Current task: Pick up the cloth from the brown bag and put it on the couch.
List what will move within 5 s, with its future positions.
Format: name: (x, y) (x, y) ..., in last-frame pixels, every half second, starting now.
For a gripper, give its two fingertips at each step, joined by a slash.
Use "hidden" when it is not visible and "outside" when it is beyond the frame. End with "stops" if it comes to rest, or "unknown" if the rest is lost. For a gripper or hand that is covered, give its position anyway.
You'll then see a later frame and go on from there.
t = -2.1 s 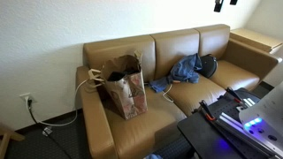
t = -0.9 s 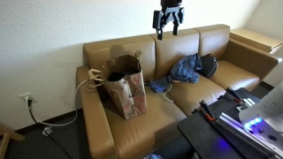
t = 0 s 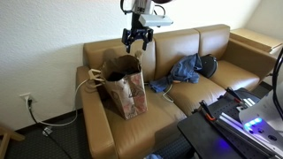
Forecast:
gripper: (143, 49)/(128, 51) (142, 51)/(128, 54) (143, 52)/(129, 54) (141, 48)/(127, 49) (134, 53)/(120, 56) (123, 57)/(110, 60) (127, 60)/(115, 64) (130, 69)/(118, 73) (128, 76)/(116, 81) (124, 74)/(112, 79) (122, 75)/(114, 77)

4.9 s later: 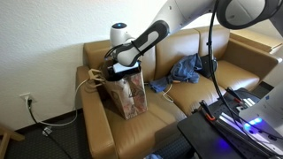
gripper: (122, 75)/(114, 77) (118, 75)/(116, 75) (116, 72)/(116, 72) (113, 58)/(113, 58) (118, 68)/(112, 69) (129, 73)/(117, 77) (129, 75)/(118, 78) (124, 72)/(112, 75) (122, 70)/(110, 72) (127, 71)/(115, 73) (133, 83)/(123, 87)

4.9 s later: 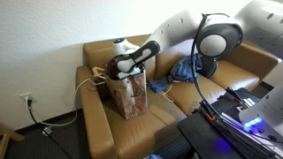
black cloth: hidden hidden hidden (119, 82) (117, 78) (114, 67) (107, 55) (105, 36) (125, 17) (143, 11) (147, 25)
gripper: (133, 82)/(123, 85) (130, 88)/(121, 92) (127, 87)/(125, 88) (124, 84)/(123, 84) (117, 73)/(117, 73) (109, 54)/(109, 54) (101, 37)/(100, 37) (104, 23)/(103, 23) outside outside (148, 11)/(148, 11)

